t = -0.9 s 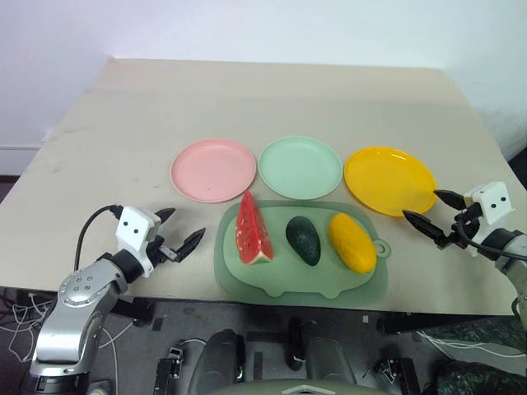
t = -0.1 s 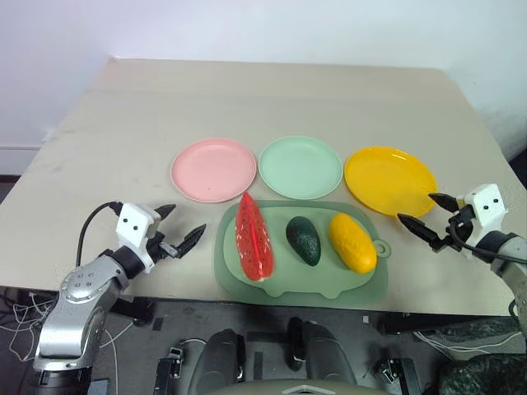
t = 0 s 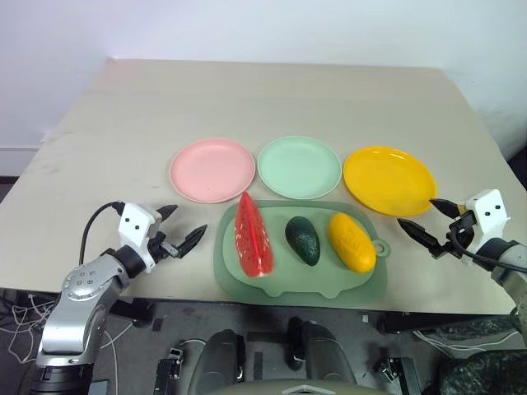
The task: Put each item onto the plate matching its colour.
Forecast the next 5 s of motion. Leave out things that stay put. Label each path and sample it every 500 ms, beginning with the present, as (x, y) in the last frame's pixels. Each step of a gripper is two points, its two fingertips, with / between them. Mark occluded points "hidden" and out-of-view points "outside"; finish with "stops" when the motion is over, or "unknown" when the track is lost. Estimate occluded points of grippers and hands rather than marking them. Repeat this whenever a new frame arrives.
dark green avocado: (303, 240) (303, 240) (303, 240) (303, 240) (303, 240) (303, 240) (303, 240) (303, 240) (303, 240) (314, 191) (309, 173)
yellow mango: (352, 243) (352, 243) (352, 243) (352, 243) (361, 206) (397, 175) stops
left gripper: (178, 206)/(207, 225) (194, 207)/(220, 228) (198, 211)/(224, 230) (198, 209)/(224, 229) (193, 210)/(220, 228) (190, 206)/(219, 223) (189, 205)/(218, 222) (189, 203)/(218, 222) stops
right gripper: (397, 218)/(429, 200) (357, 220)/(391, 201) (340, 239)/(374, 222) (326, 240)/(359, 221) (337, 215)/(371, 191) (375, 183)/(399, 160) (334, 206)/(359, 184) (294, 228)/(320, 208) (282, 240)/(311, 218) (293, 194)/(325, 172) (288, 175)/(315, 155)

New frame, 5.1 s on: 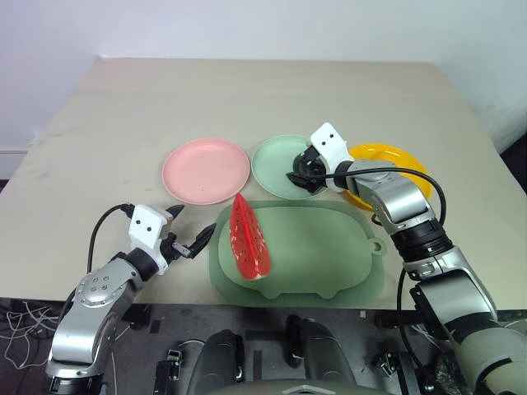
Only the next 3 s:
red watermelon slice: (253, 235) (253, 234) (252, 233) (252, 230) (221, 155) (219, 156) (212, 163)
left gripper: (185, 205)/(216, 223) (206, 208)/(234, 228) (226, 211)/(252, 232) (242, 211)/(267, 235) (207, 148)/(234, 161) (205, 148)/(236, 157) (159, 119)/(199, 124)
right gripper: (286, 174)/(311, 154) (290, 172)/(316, 148) (294, 170)/(321, 143) (304, 174)/(332, 146) (300, 229)/(319, 199) (292, 228)/(312, 198) (322, 209)/(343, 181)

